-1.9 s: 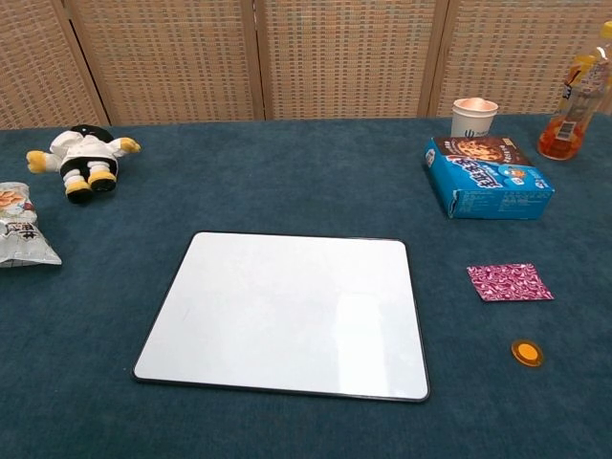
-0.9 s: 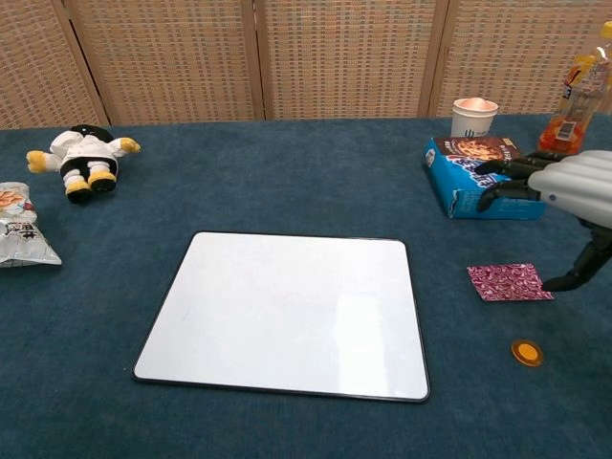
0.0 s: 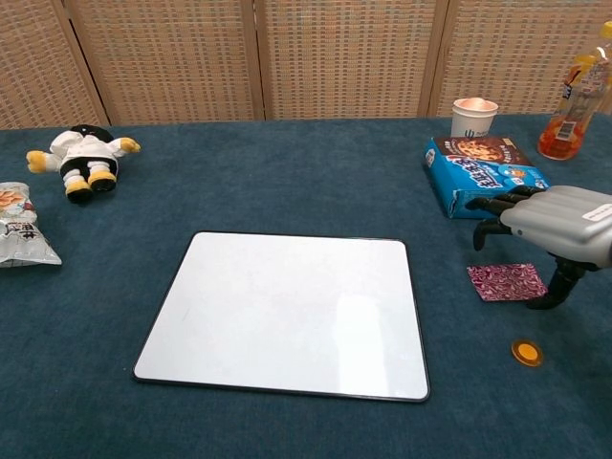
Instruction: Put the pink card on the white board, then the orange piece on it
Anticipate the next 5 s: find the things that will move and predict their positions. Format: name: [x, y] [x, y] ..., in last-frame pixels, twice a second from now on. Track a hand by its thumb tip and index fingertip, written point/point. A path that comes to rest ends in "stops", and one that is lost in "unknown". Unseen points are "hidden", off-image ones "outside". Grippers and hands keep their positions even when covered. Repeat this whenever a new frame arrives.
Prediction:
pink patterned card: [510, 282] [509, 282] [508, 282] [504, 281] [486, 272] [430, 255] [357, 272] [329, 306] [329, 318] stops
five-fingered robot hand: [529, 304]/[478, 248] [532, 307]/[483, 254] [530, 306]/[485, 261] [524, 301]/[484, 261] [507, 285]/[479, 254] [450, 262]/[430, 239] [378, 282]/[355, 254] [363, 293]/[301, 219] [432, 303]/[349, 221] [533, 329]/[456, 277] [564, 372]/[495, 334]

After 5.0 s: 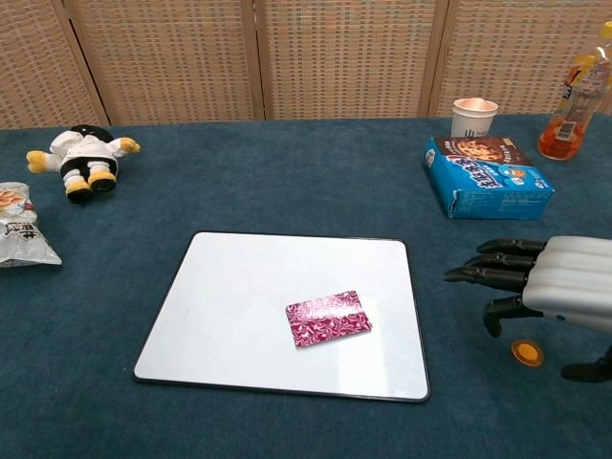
round orange magnet: [527, 353] [527, 353] [527, 353] [527, 353] [527, 353] [527, 353] [527, 353] [527, 353] [528, 353] [530, 353] [519, 338]
five-fingered robot hand: [564, 372]/[495, 334] [563, 368]/[498, 331] [561, 371]/[497, 334] [557, 374]/[499, 341] [547, 366]/[504, 342] [547, 366]/[506, 342] [547, 366]/[508, 343] [546, 366]/[508, 343] [546, 366]/[510, 343] [547, 361]/[515, 341] [536, 348]/[505, 327]

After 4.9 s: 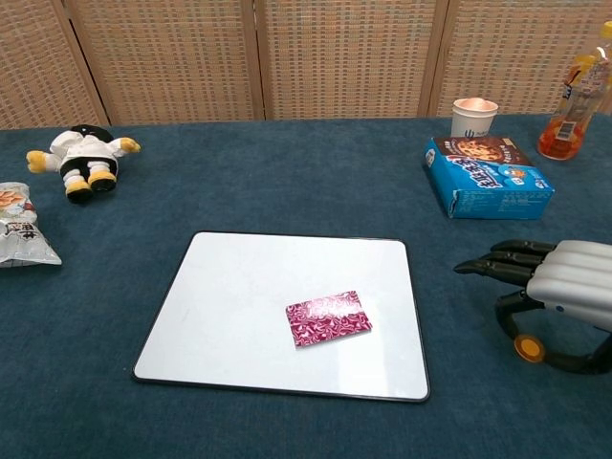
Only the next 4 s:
round orange magnet: [529, 348] [485, 314] [408, 297] [359, 302] [344, 306] [329, 313] [329, 322] stops
five-fingered robot hand: [546, 357]/[515, 337] [502, 324]/[471, 302] [424, 306]/[395, 287] [374, 310]/[347, 293] [360, 313]/[332, 297] [348, 317]/[309, 295] [366, 305]/[296, 265] [424, 229]/[351, 178] outside

